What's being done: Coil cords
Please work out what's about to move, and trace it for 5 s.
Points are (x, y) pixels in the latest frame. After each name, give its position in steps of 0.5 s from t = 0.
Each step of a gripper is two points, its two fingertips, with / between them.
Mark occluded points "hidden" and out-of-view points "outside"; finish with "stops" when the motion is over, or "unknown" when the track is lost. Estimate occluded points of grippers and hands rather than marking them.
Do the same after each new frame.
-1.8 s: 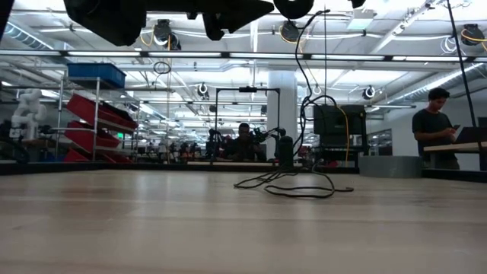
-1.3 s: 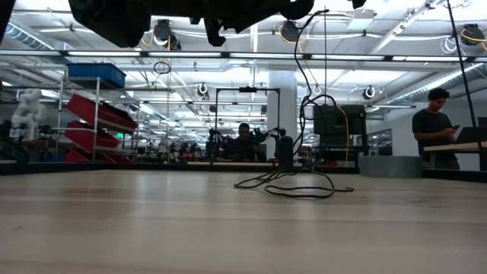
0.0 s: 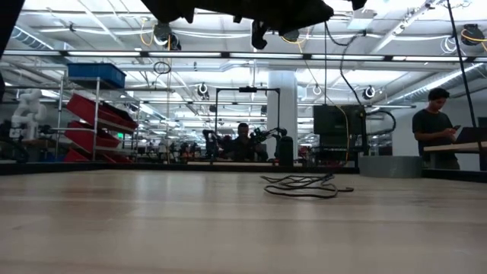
black cord: (341, 143) (335, 146) (326, 140) (326, 139) (324, 138) (321, 139) (321, 147) (329, 158) (341, 164) (351, 161) (353, 160)
robot's left gripper: (332, 17)/(336, 13) (323, 20)/(343, 3) (330, 25)/(352, 4) (327, 29)/(348, 12) (321, 52)/(341, 42) (328, 52)/(333, 50) (300, 67)/(300, 67) (241, 90)/(242, 90) (261, 37)/(275, 35) (332, 8)/outside (347, 35)/(361, 16)

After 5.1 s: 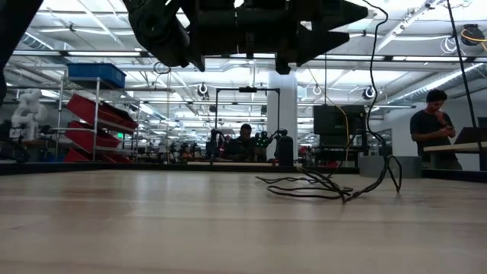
black cord: (353, 160) (352, 160) (348, 160) (348, 160) (348, 160) (349, 160) (349, 159) (350, 159) (348, 159) (330, 156) (289, 147)
robot's left gripper: (347, 34)/(361, 16) (348, 39)/(363, 21) (350, 34)/(361, 15) (347, 37)/(356, 22) (344, 38)/(349, 31) (349, 34)/(350, 30) (349, 28)/(355, 12) (356, 36)/(363, 21) (350, 45)/(354, 39) (316, 69)/(316, 69) (260, 45)/(260, 45)

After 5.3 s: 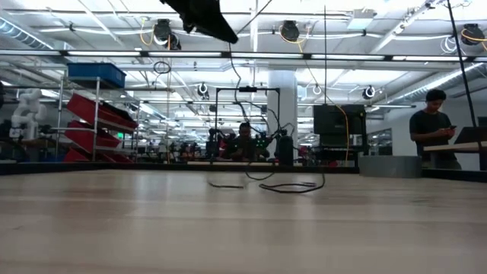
black cord: (265, 139) (254, 137) (250, 128) (254, 115) (255, 117) (255, 120) (253, 123) (250, 126) (276, 137) (268, 152) (264, 153)
black spool: hidden (295, 1) (293, 4) (287, 17) (276, 32) (272, 40) (271, 37) (271, 32) (268, 26) (266, 23) (269, 17)
robot's left gripper: (243, 35)/(243, 35) (243, 32)/(243, 32) (239, 9)/(239, 9) outside outside outside outside outside outside outside (292, 17)/(296, 14)
robot's right gripper: outside outside (305, 2)/(305, 2) (300, 11)/(300, 11) (290, 28)/(290, 28) (286, 36)/(286, 36) (287, 39)/(287, 39) (288, 27)/(288, 27) (286, 19)/(286, 19) (283, 17)/(283, 17) (285, 13)/(285, 13)

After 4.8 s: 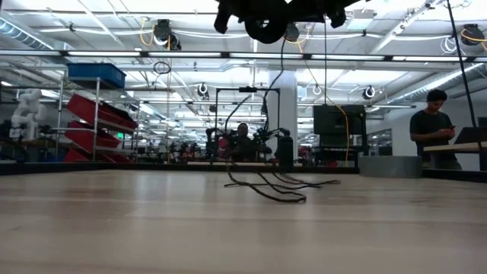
black cord: (268, 152) (257, 155) (263, 152) (269, 148) (272, 146) (271, 145) (270, 147) (265, 149) (259, 151) (238, 141) (233, 136)
black spool: (266, 22) (275, 10) (279, 7) (284, 3) (287, 1) (286, 1) (286, 1) (287, 1) (288, 1) (286, 7) (280, 27)
robot's left gripper: (294, 17)/(295, 16) (290, 13)/(300, 3) outside (296, 23)/(306, 12) (289, 5)/outside (287, 17)/(297, 6) (290, 28)/(294, 25) (274, 55)/(274, 55) (256, 50)/(257, 51) (240, 29)/(240, 29) (240, 27)/(240, 26)
robot's right gripper: (283, 17)/(283, 17) (293, 3)/(293, 3) outside outside outside outside outside outside outside (300, 4)/(300, 4) (293, 28)/(293, 28)

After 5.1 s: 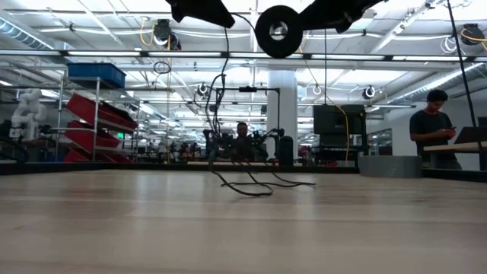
black cord: (233, 135) (242, 107) (258, 112) (274, 121) (279, 114) (280, 98) (279, 94) (282, 93) (275, 104) (262, 115) (248, 127)
black spool: (279, 31) (262, 29) (253, 35) (251, 34) (251, 29) (252, 14) (255, 2) (254, 0) hidden hidden hidden
robot's left gripper: (239, 23)/(239, 23) (247, 3)/(247, 3) (262, 6)/(262, 6) (276, 18)/(277, 17) (275, 8)/outside outside outside outside (287, 7)/(295, 4) (280, 25)/(281, 25) (261, 43)/(262, 43)
robot's right gripper: (292, 31)/(292, 31) (279, 33)/(279, 33) (270, 36)/(270, 36) (271, 37)/(271, 37) (269, 35)/(269, 35) (272, 14)/(272, 14) outside outside outside outside outside

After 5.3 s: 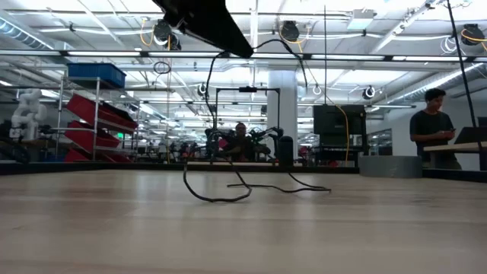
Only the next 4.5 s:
black cord: (240, 134) (243, 131) (268, 128) (279, 122) (272, 124) (267, 124) (271, 121) (281, 119) (318, 124) (336, 140)
robot's left gripper: (250, 57)/(251, 57) (227, 69)/(227, 70) (220, 56)/(219, 56) outside outside outside outside outside outside (332, 17)/(332, 17)

